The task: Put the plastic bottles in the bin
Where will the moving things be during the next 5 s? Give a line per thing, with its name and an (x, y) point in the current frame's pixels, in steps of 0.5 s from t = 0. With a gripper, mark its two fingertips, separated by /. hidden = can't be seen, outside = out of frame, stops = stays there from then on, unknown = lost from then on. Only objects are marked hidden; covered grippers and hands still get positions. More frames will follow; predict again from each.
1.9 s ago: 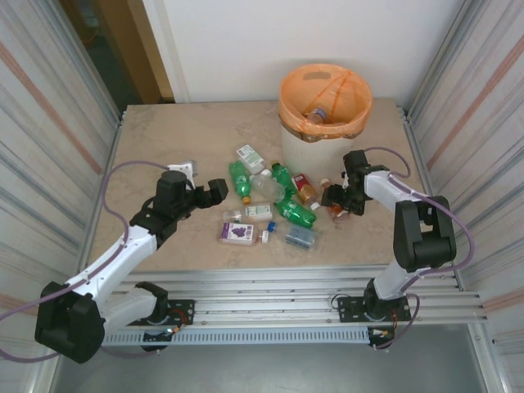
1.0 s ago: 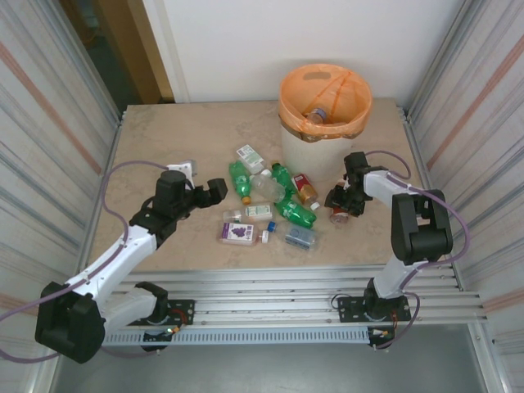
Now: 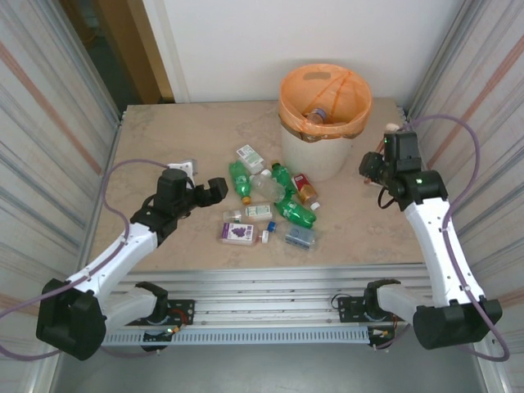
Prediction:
tea bottle with orange label: (382, 156) (365, 112) (348, 69) (338, 93) (331, 111) (331, 117) stops
green bottle with yellow cap: (241, 181) (241, 181) (241, 181) (241, 181) (241, 181) (241, 181) (240, 181) (238, 181) (236, 181) (232, 180) (228, 183)
robot's left gripper: (199, 188)/(223, 183) (199, 187)/(223, 182) (196, 185)/(221, 181) (195, 186)/(220, 182) (195, 186)/(220, 181) (196, 187)/(220, 181) (205, 184)/(229, 177) (226, 183)/(249, 180) (226, 188)/(246, 185) (225, 187)/(244, 184) (226, 188)/(240, 185)
robot's right gripper: (370, 163)/(387, 169) (363, 109)/(381, 113) (338, 79)/(354, 81) (327, 96)/(343, 96) (324, 99)/(346, 98) (313, 90)/(344, 86) (324, 131)/(358, 128) (341, 153)/(375, 158) (340, 156)/(374, 162) (339, 157)/(372, 163) (336, 158)/(369, 164)

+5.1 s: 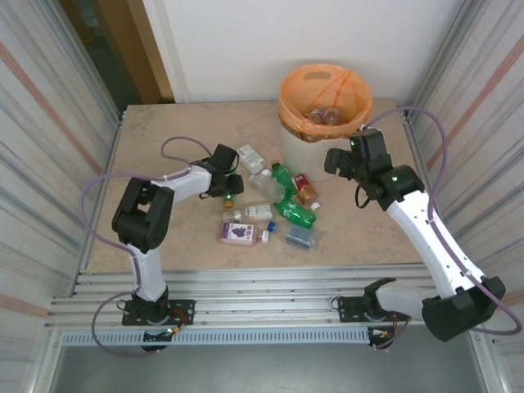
green bottle with yellow cap: (228, 183) (225, 173) (239, 164) (251, 160) (259, 153) (286, 121) (319, 84) (315, 92) (311, 98) stops
robot's left gripper: (224, 190)/(238, 188) (219, 177)/(234, 176) (239, 168)/(253, 173) (250, 169)/(263, 177) (244, 165)/(267, 180) (225, 163)/(250, 179) (215, 160)/(243, 173) (211, 161)/(239, 172) (209, 162)/(238, 172) (203, 167)/(232, 173) (188, 193)/(214, 185)
robot's right gripper: (335, 158)/(368, 164) (314, 161)/(345, 166) (261, 159)/(284, 161) (242, 157)/(258, 157) (245, 157)/(258, 157) (279, 102)/(293, 105) (331, 52)/(344, 60) (314, 75)/(326, 83) (310, 79)/(330, 90) (311, 77)/(338, 82) (290, 136)/(323, 129)

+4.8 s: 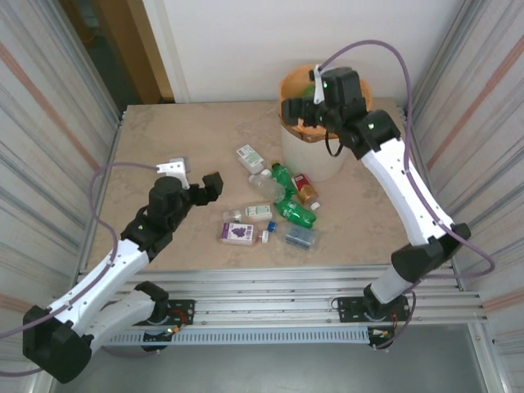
bottle with purple grape label: (243, 234) (243, 234) (243, 234) (244, 231) (244, 230) (245, 229) (248, 228) (250, 228) (247, 228) (235, 226) (226, 226)
robot's left gripper: (189, 177)/(217, 174) (204, 226)/(228, 217) (221, 246)/(245, 235) (223, 235)/(244, 221) (221, 229)/(246, 217) (229, 234)/(257, 228) (231, 234)/(259, 229) (237, 234)/(264, 228) (236, 235)/(264, 230) (218, 238)/(244, 233) (209, 233)/(237, 225)
robot's right gripper: (290, 106)/(324, 102) (302, 157)/(335, 151) (304, 163)/(336, 159) (304, 163)/(337, 159) (306, 164)/(339, 160) (315, 166)/(348, 164) (317, 167)/(349, 166) (316, 169)/(348, 168) (315, 169)/(347, 168) stops

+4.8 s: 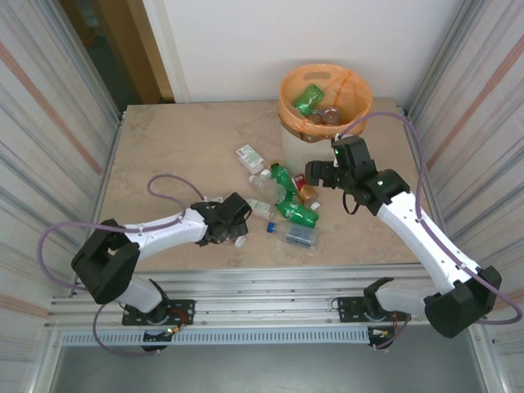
bottle with purple grape label: (226, 226) (225, 226) (223, 227) (220, 228) (223, 216) (237, 187) (244, 188) (246, 188) (270, 151) (322, 74) (326, 84)
robot's left gripper: (210, 235)/(238, 227) (209, 231)/(236, 222) (213, 229)/(235, 222) (211, 231)/(230, 227) (209, 218)/(228, 214) (232, 186)/(249, 195) (243, 179)/(258, 193) (243, 179)/(261, 197) (225, 167)/(252, 189) (215, 165)/(245, 183) (210, 166)/(240, 181)
robot's right gripper: (313, 169)/(344, 169) (312, 168)/(343, 168) (310, 169)/(341, 168) (310, 169)/(341, 168) (304, 169)/(334, 169) (268, 162)/(290, 161) (247, 172)/(263, 170) (245, 173)/(254, 173) (271, 134)/(280, 135) (336, 58)/(344, 64) (335, 67)/(343, 74)

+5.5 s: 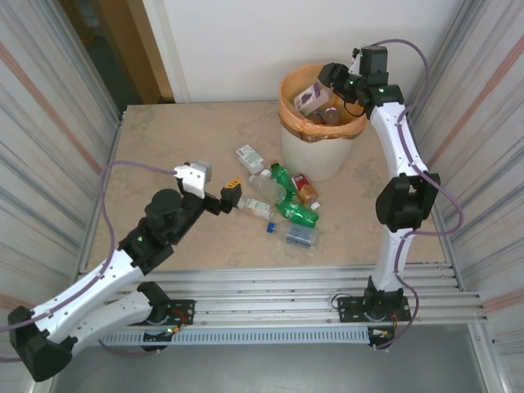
tea bottle with orange label: (331, 116) (338, 116) (344, 115) stops
bottle with purple grape label: (312, 99) (314, 109) (316, 117) stops
square clear bottle with white label: (253, 161) (253, 161) (253, 161) (253, 161) (253, 161) (251, 162) (248, 162) (243, 162) (239, 147) (234, 151) (232, 155)
robot's left gripper: (207, 166)/(237, 179) (200, 167)/(230, 173) (199, 157)/(226, 151) (230, 153)/(254, 144) (240, 165)/(261, 153) (241, 169)/(260, 157) (242, 167)/(258, 158) (235, 166)/(249, 156) (231, 149)/(245, 138) (228, 153)/(242, 142) (228, 161)/(240, 149)
robot's right gripper: (323, 75)/(335, 84) (330, 75)/(351, 86) (344, 99)/(374, 109) (348, 138)/(378, 147) (343, 150)/(373, 158) (329, 160)/(359, 166) (328, 159)/(358, 166) (327, 158)/(357, 165) (315, 159)/(344, 163) (267, 170)/(291, 169) (245, 170)/(263, 169)

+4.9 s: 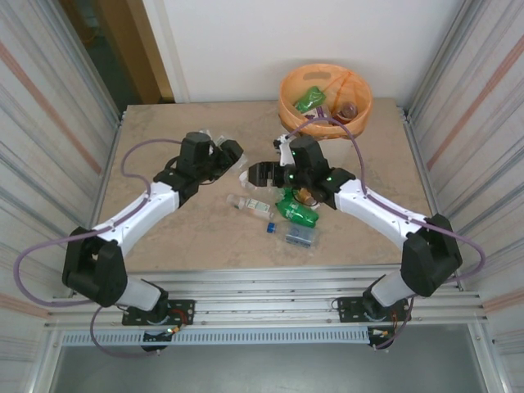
square clear bottle with white label: (232, 156) (233, 149) (236, 148) (245, 145) (289, 113) (327, 83) (336, 77) (338, 86) (343, 99) (347, 113) (347, 113)
robot's left gripper: (228, 161)/(240, 150) (231, 157)/(242, 145) (236, 157)/(245, 145) (231, 158)/(246, 142) (209, 150)/(227, 144) (194, 152)/(215, 146) (192, 152)/(214, 146) (190, 152)/(212, 145) (193, 155)/(216, 147) (190, 166)/(214, 157) (206, 190)/(231, 179)
robot's right gripper: (249, 173)/(268, 172) (235, 166)/(250, 165) (233, 166)/(242, 165) (237, 163)/(246, 162) (271, 138)/(282, 138) (324, 93)/(335, 96) (329, 89)/(341, 91) (331, 98)/(344, 99) (329, 96)/(351, 96) (329, 86)/(355, 86) (303, 139)/(329, 134)

